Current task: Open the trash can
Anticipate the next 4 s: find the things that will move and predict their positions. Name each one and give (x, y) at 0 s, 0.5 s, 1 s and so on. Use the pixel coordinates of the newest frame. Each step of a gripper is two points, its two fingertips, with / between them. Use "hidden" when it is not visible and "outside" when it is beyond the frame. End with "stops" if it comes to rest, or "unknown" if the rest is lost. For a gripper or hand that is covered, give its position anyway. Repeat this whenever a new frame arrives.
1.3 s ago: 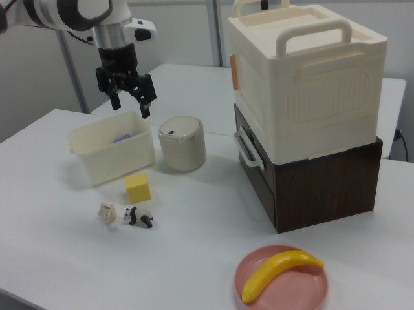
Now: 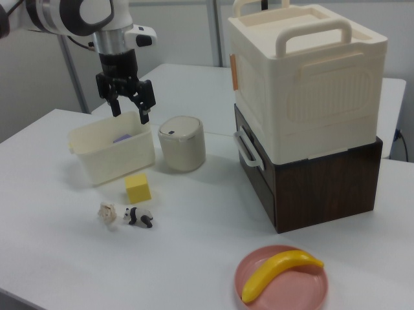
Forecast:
gripper: (146, 122)/(121, 116) (137, 125)/(132, 124) (149, 120)/(148, 120) (167, 123)/(167, 123) (174, 130)/(174, 130) (176, 130)/(175, 130) (169, 100)/(167, 100) (157, 116)/(136, 112) (156, 121)/(129, 115)

